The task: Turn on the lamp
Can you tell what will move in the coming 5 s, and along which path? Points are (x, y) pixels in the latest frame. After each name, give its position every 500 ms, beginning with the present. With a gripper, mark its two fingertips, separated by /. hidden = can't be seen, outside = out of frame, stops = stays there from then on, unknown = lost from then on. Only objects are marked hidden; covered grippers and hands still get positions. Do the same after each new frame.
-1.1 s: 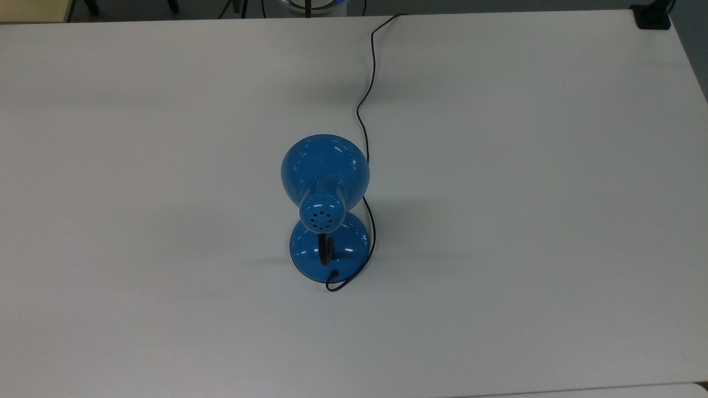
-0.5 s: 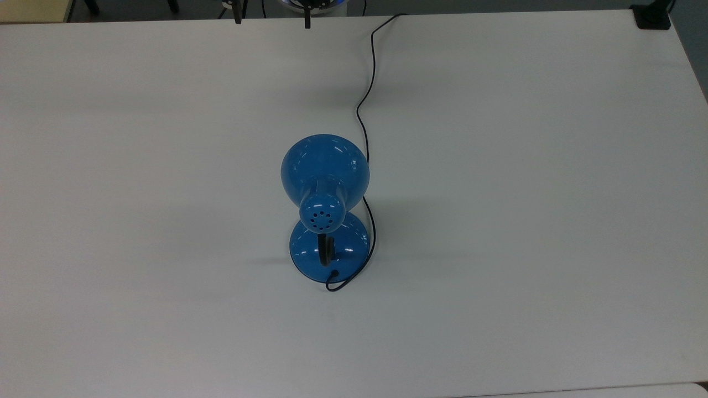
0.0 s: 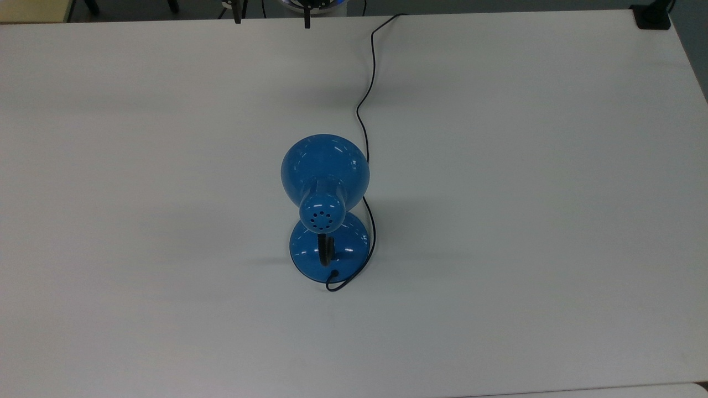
black two-finger gripper: (238, 22)/(308, 27) (250, 29)/(297, 32) (272, 43)/(285, 44) (287, 93)/(292, 93) (310, 140)/(316, 140) (321, 178)/(327, 178) (325, 204)/(330, 204) (326, 213)/(331, 213) (326, 218)/(330, 218) stops

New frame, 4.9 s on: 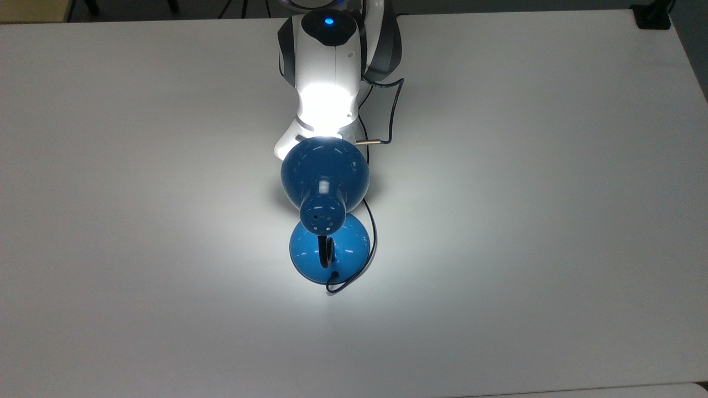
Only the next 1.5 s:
black two-finger gripper: (324, 221)/(329, 221) (309, 193)/(313, 193) (297, 142)/(303, 142) (297, 86)/(305, 87)

